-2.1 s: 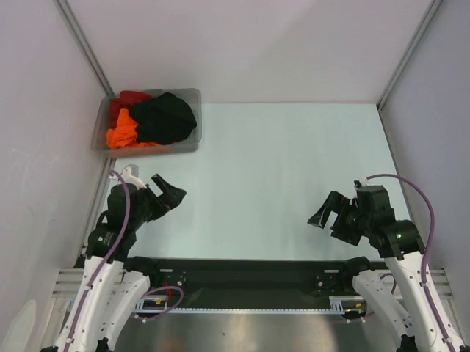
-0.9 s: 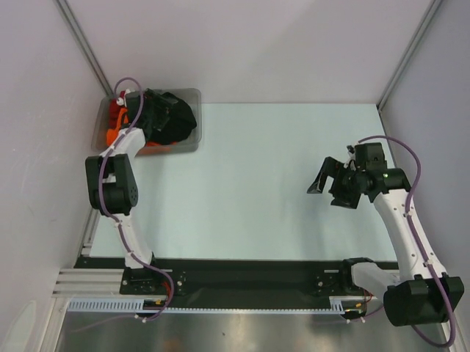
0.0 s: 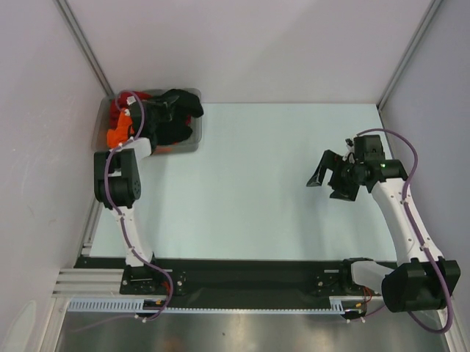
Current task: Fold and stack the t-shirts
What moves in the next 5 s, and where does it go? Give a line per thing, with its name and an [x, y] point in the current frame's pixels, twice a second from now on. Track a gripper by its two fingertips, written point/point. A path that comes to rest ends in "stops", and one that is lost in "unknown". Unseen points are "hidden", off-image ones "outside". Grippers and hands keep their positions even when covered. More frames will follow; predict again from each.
black t-shirt with blue star: [169, 116] [175, 93] [215, 157] [234, 194] [234, 194] [234, 192] [235, 185] [231, 225] [217, 246] stops
robot's left gripper: [178, 97]/[178, 97] [171, 61]/[171, 61] [225, 119]/[231, 106] [201, 227]/[218, 217] [197, 244]/[211, 232] [205, 230]/[205, 229] [187, 171]/[187, 171] [169, 193]/[169, 193] [160, 198]/[185, 189] [179, 233]/[199, 224] [201, 235]/[211, 229]
robot's right gripper: [308, 184]/[330, 195] [297, 186]/[319, 194] [295, 186]/[317, 192] [281, 202]/[299, 208] [276, 196]/[293, 197] [275, 190]/[275, 190] [287, 166]/[287, 166] [290, 202]/[300, 205] [270, 219]/[291, 223] [280, 251]/[297, 259] [289, 240]/[304, 250]

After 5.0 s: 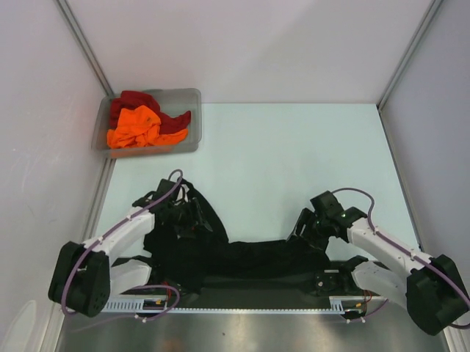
black t-shirt with blue star: [217, 246] [236, 224] [242, 206] [242, 206] [242, 206] [242, 206] [242, 205] [219, 211] [222, 217] stops
robot's left gripper: [199, 236]/[211, 229] [221, 176]/[221, 176] [197, 179]/[214, 174] [182, 226]/[189, 222] [184, 234]/[192, 228] [186, 230]/[186, 230] [172, 201]/[172, 201] [109, 181]/[109, 181] [135, 204]/[135, 204] [136, 190]/[136, 190] [136, 188]/[136, 188]
robot's right gripper: [288, 241]/[303, 251] [307, 209]/[307, 209] [311, 180]/[327, 188] [308, 199]/[325, 206] [308, 201]/[324, 208] [305, 205]/[321, 213] [315, 202]/[325, 213] [311, 205]/[325, 217] [276, 199]/[281, 204] [258, 201]/[261, 204] [256, 204]/[258, 207]

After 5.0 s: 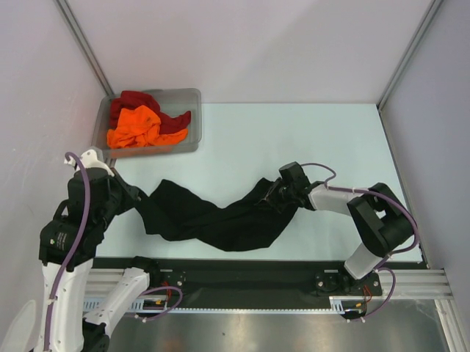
black t-shirt with blue star: [221, 216] [222, 214] [224, 209] [207, 183] [198, 196] [232, 211] [256, 201] [267, 187] [269, 182] [276, 180] [281, 177]
robot's left gripper: [135, 188]/[135, 188] [135, 187]/[135, 187] [124, 173]/[124, 173] [92, 121]/[92, 121] [33, 138]/[33, 138] [18, 111]/[18, 111] [192, 83]/[192, 83] [205, 96]/[205, 96] [207, 90]/[207, 90] [223, 87]/[223, 87] [221, 90]/[233, 86]
robot's right gripper: [256, 204]/[258, 207] [259, 201]/[261, 204] [267, 176]/[267, 176] [316, 124]/[316, 124] [387, 140]/[387, 140] [430, 135]/[430, 135] [346, 118]/[346, 118] [337, 120]/[337, 120] [341, 114]/[341, 114] [369, 114]/[369, 114] [359, 107]/[366, 112]

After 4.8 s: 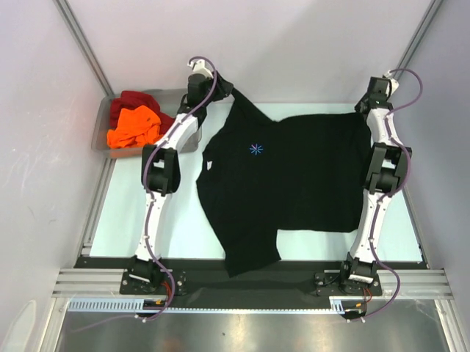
black t-shirt with blue star: [281, 177] [282, 179] [282, 179] [282, 179] [282, 179] [282, 179] [282, 179] [281, 182] [281, 182] [281, 183] [281, 190]
robot's left gripper: [224, 87]/[232, 84] [218, 98]/[233, 95] [230, 188]/[243, 191] [226, 202]/[238, 204] [222, 198]/[237, 201] [221, 223]/[235, 225] [227, 232]/[241, 231] [214, 241]/[230, 241] [217, 190]/[238, 191] [209, 204]/[228, 203] [199, 222]/[219, 221]
robot's right gripper: [362, 109]/[364, 110] [360, 119]/[373, 127] [340, 183]/[353, 192] [351, 203]/[363, 213] [353, 198]/[369, 210] [357, 203]/[370, 214] [359, 211]/[372, 224] [349, 184]/[364, 196] [306, 173]/[327, 178] [305, 190]/[327, 195] [310, 203]/[333, 209]

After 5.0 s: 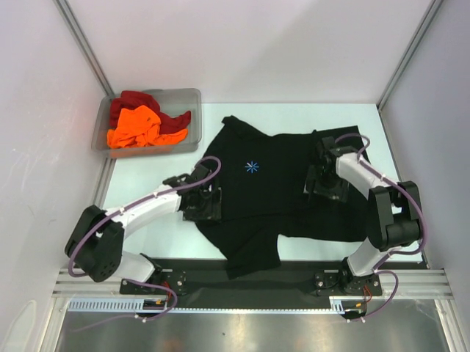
robot's left gripper: [199, 219]/[220, 218] [213, 175]/[227, 173] [211, 179]/[224, 176] [211, 182]/[224, 179] [213, 179]/[225, 176] [213, 175]/[226, 173] [213, 173]/[225, 171] [209, 173]/[222, 171] [213, 158]/[227, 155] [236, 137]/[252, 136] [234, 140]/[249, 138]
robot's right gripper: [309, 199]/[333, 205] [271, 148]/[276, 150] [252, 143]/[252, 143] [254, 128]/[254, 128] [285, 104]/[289, 108] [252, 103]/[255, 106] [247, 123]/[249, 125] [270, 119]/[274, 121] [316, 93]/[328, 100] [342, 129]/[354, 136] [342, 137]/[353, 144]

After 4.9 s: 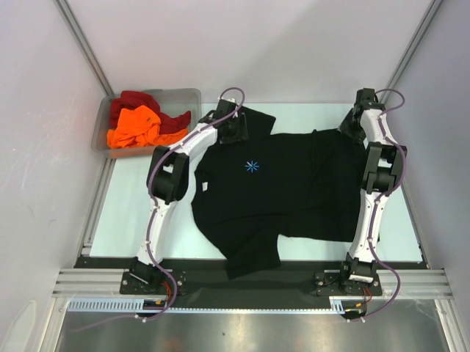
black t-shirt with blue star: [280, 189] [280, 189] [280, 189] [282, 188] [285, 186] [290, 184] stops
robot's left gripper: [234, 141]/[248, 139] [231, 124]/[245, 121] [231, 125]/[245, 121] [233, 126]/[246, 123] [234, 127]/[247, 123] [232, 118]/[245, 115] [230, 130]/[245, 129] [217, 205]/[231, 205] [213, 241]/[224, 237] [223, 248]/[233, 243] [228, 245]/[228, 245]
robot's right gripper: [342, 137]/[353, 144] [347, 129]/[362, 136] [357, 132]/[361, 134] [361, 133]/[361, 133] [374, 133]/[374, 133] [378, 128]/[378, 128] [362, 125]/[378, 131] [338, 151]/[357, 161] [316, 200]/[335, 209] [321, 203]/[340, 213] [335, 212]/[351, 226]

